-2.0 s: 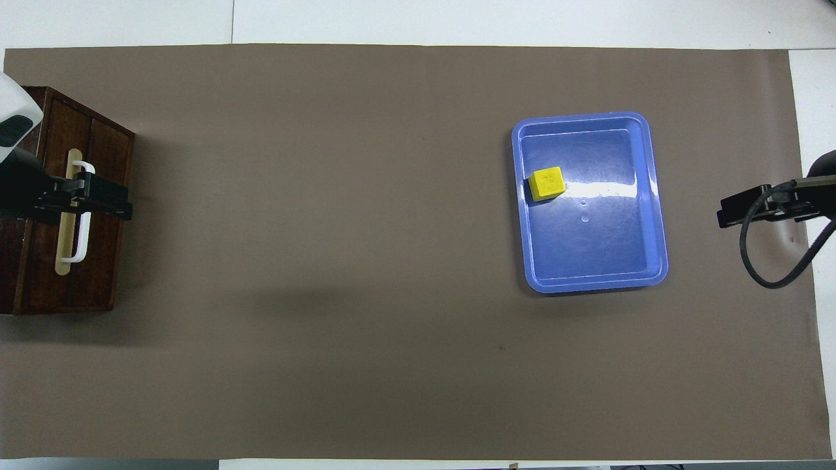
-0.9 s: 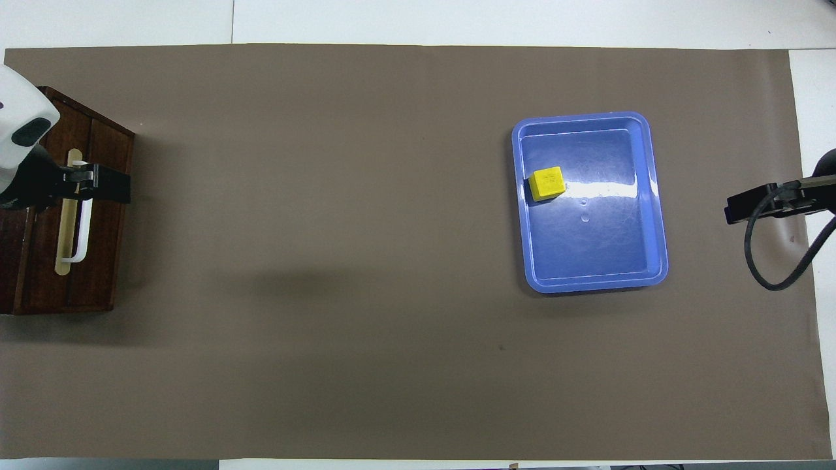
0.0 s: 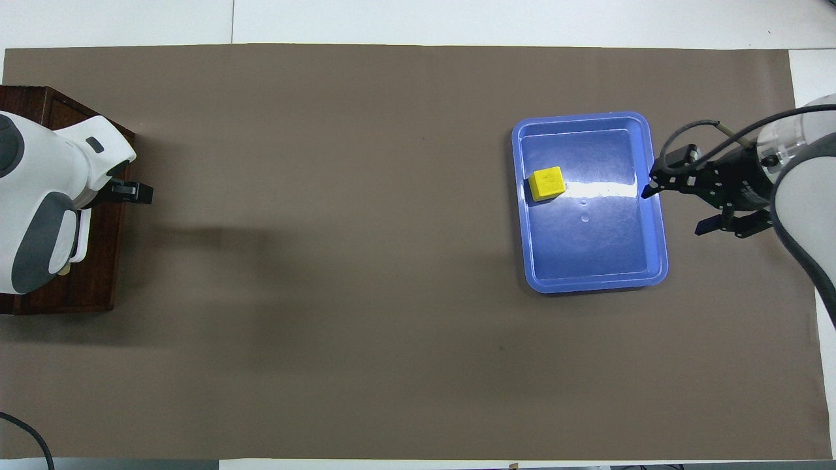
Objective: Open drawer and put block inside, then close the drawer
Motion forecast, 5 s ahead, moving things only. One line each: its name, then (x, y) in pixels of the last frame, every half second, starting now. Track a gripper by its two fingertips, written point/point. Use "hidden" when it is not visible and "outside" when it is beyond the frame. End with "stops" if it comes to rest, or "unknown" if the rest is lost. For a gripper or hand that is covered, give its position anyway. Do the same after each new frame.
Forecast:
yellow block: (547, 184) (547, 184) (547, 184) (547, 184) (547, 184) (547, 185) (547, 185) (546, 182) (511, 167) (435, 175) (398, 180)
wooden drawer with white handle: (39, 204) (39, 204) (76, 205) (92, 205) (99, 205) stops
robot's left gripper: (132, 195)/(70, 188) (138, 203)/(79, 197) (207, 201)/(152, 195) (231, 208)/(176, 202) (209, 185)/(143, 186) (256, 191)/(192, 230) (268, 177)/(256, 238) (302, 182)/(303, 239) (299, 177)/(307, 234) (323, 175)/(335, 229) (374, 165)/(388, 216)
robot's right gripper: (697, 227)/(647, 194) (618, 228)/(593, 183) (590, 215)/(574, 171) (580, 212)/(566, 168) (567, 209)/(552, 166) (564, 206)/(550, 163) (556, 198)/(548, 173) (557, 193)/(549, 167) (523, 180)/(513, 151) (445, 188)/(437, 157) (407, 194)/(402, 162)

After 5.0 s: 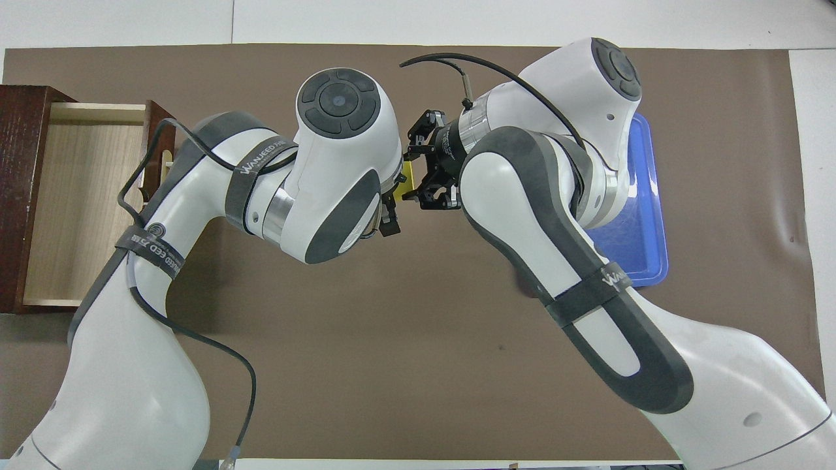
yellow block: (398, 180) (400, 179) (400, 179) (387, 179) (271, 163) (104, 154) (87, 202) (104, 223) hidden (74, 225) hidden
wooden drawer with white handle: (99, 205) (99, 205) (99, 205) (99, 205) (99, 205) (99, 205) (99, 205) (99, 205) (99, 205) (76, 205) (46, 204)
robot's left gripper: (373, 166)/(387, 217) (380, 163)/(394, 214) (384, 170)/(391, 200) (383, 169)/(391, 200) (271, 154)/(273, 188) (94, 141)/(92, 174) (79, 189)/(76, 220) (76, 181)/(73, 235) (192, 159)/(190, 213) (138, 163)/(132, 215) (65, 172)/(53, 225)
robot's right gripper: (407, 194)/(402, 162) (409, 193)/(404, 161) (410, 194)/(405, 163) (411, 194)/(405, 159) (429, 190)/(421, 134) (503, 176)/(491, 119) (613, 194)/(571, 149) (727, 182)/(666, 168) (814, 224)/(740, 232) (798, 215)/(728, 224) (795, 215)/(727, 223)

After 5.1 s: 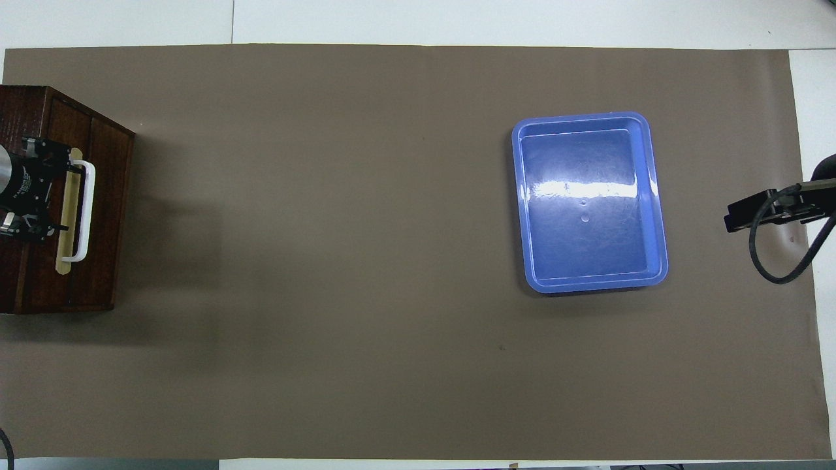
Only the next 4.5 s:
robot's left gripper: (71, 171)/(55, 223) (104, 175)/(58, 225) (112, 210)/(42, 232) (100, 228)/(32, 238) (96, 218)/(26, 227) (84, 236)/(11, 244) (117, 240)/(47, 244) (118, 224)/(48, 228) stops

